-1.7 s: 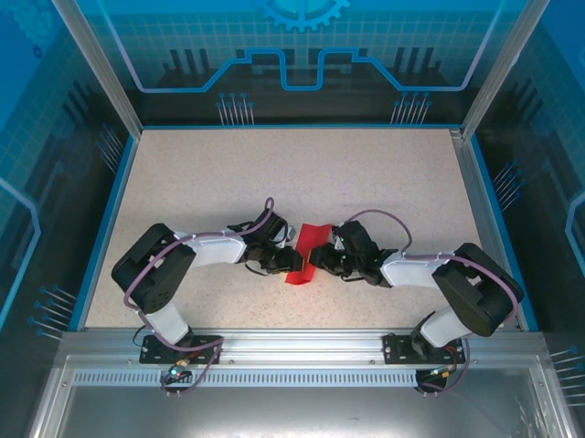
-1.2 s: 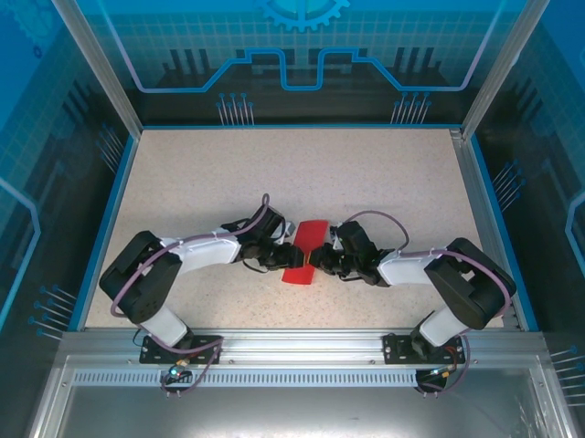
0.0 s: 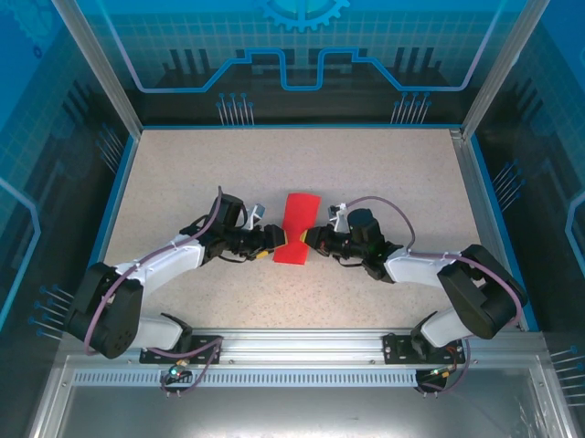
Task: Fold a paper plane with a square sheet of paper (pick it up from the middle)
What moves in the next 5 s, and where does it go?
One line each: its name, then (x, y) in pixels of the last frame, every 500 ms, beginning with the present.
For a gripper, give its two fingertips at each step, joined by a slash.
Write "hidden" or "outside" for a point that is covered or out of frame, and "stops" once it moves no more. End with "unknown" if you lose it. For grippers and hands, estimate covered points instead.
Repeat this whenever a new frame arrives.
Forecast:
folded red paper: (297, 228) (296, 226) (296, 226) (297, 230) (298, 227) (298, 222) (298, 219) (298, 220) (297, 223) (297, 232) (299, 244)
robot's left gripper: (273, 250)/(287, 242) (274, 251)/(287, 243) (274, 252)/(287, 244) (272, 252)/(286, 245) (272, 252)/(286, 245) (272, 253)/(286, 247) (274, 252)/(287, 245) (277, 248)/(283, 244) (276, 249)/(277, 248) (278, 254)/(279, 254) (284, 266)/(284, 266)

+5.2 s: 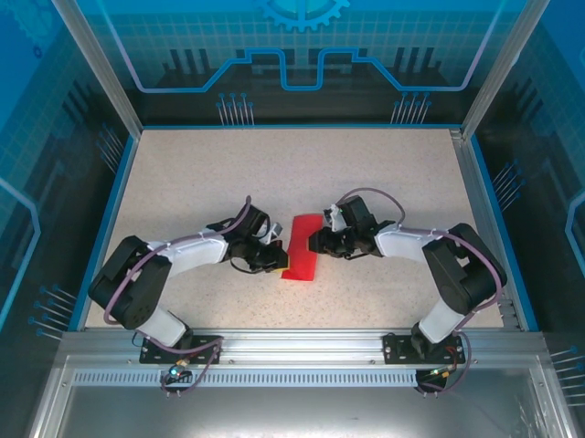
folded red paper: (303, 247) (316, 254) (327, 255) (324, 251) (323, 256) (319, 257) stops
robot's left gripper: (288, 268)/(288, 267) (296, 267)/(296, 267) (303, 267)/(303, 267) (299, 263)/(300, 263) (305, 273)/(305, 273) (304, 275)/(305, 275) (305, 271)/(305, 271) (315, 268)/(315, 268) (321, 264)/(322, 264) stops
robot's right gripper: (308, 247)/(316, 249) (324, 251)/(336, 252) (329, 249)/(338, 251) (338, 256)/(352, 259) (335, 254)/(346, 257) (331, 247)/(338, 249) (330, 250)/(335, 251) stops

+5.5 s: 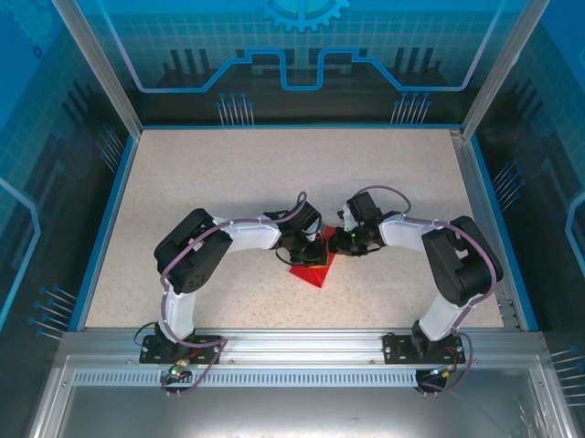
robot's right gripper: (330, 250)/(333, 251) (331, 248)/(334, 249) (341, 248)/(343, 249) (342, 263)/(344, 264) (330, 264)/(330, 264) stops

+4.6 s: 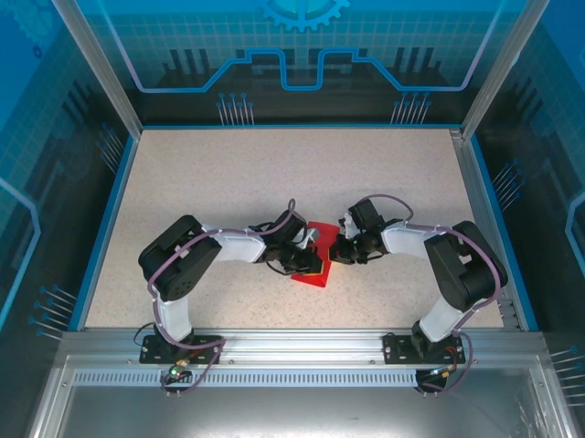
robot's left gripper: (321, 273)/(321, 272) (322, 276)/(322, 276) (324, 283)/(324, 283) (323, 290)/(323, 290) (325, 278)/(325, 278) (327, 282)/(327, 282) (330, 290)/(330, 290) (329, 287)/(329, 287) (317, 264)/(317, 264) stops

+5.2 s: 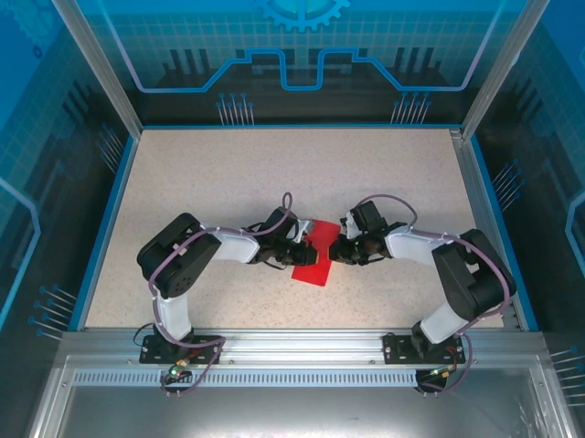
folded red paper: (316, 252) (317, 252) (317, 251) (317, 251) (318, 250) (320, 255) (320, 255) (320, 255) (320, 254) (317, 251) (314, 240)
robot's left gripper: (316, 260)/(316, 260) (318, 260)/(318, 260) (317, 258)/(317, 258) (316, 255)/(316, 255) (309, 243)/(309, 243) (301, 228)/(302, 228) (286, 231)/(297, 230) (280, 253)/(293, 250) (282, 253)/(295, 250) (281, 251)/(296, 247) (284, 244)/(297, 236)
robot's right gripper: (330, 257)/(332, 258) (318, 276)/(318, 276) (318, 276)/(318, 276) (319, 275)/(319, 275) (319, 275)/(319, 275) (324, 279)/(325, 279) (323, 263)/(332, 262) (327, 260)/(340, 261) (322, 259)/(329, 261) (319, 254)/(319, 254) (315, 240)/(315, 240)

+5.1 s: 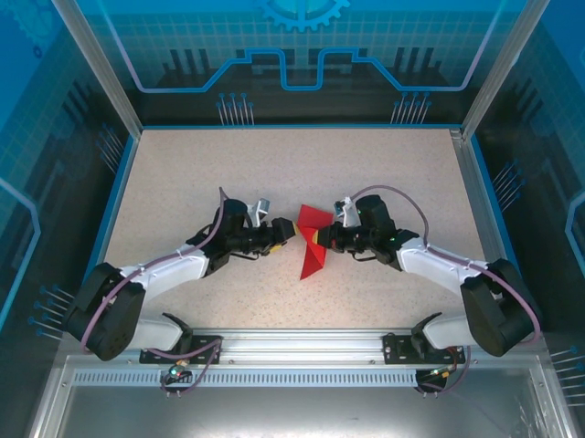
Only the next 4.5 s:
folded red paper: (314, 238) (312, 235) (310, 236) (310, 236) (310, 229) (312, 224) (313, 221) (315, 219) (324, 220) (351, 223)
robot's left gripper: (286, 241)/(298, 232) (296, 237)/(302, 231) (302, 232)/(305, 229) (304, 231)/(304, 230) (305, 226)/(306, 226) (307, 220)/(307, 220) (307, 221)/(307, 221) (307, 222)/(307, 221) (302, 227)/(308, 221) (281, 219)/(293, 212)
robot's right gripper: (315, 239)/(315, 239) (312, 234)/(312, 234) (312, 232)/(312, 232) (313, 232)/(315, 233) (319, 239)/(330, 247) (319, 226)/(326, 240) (320, 225)/(322, 233) (322, 227)/(323, 231) (325, 235)/(325, 235) (352, 232)/(352, 232)

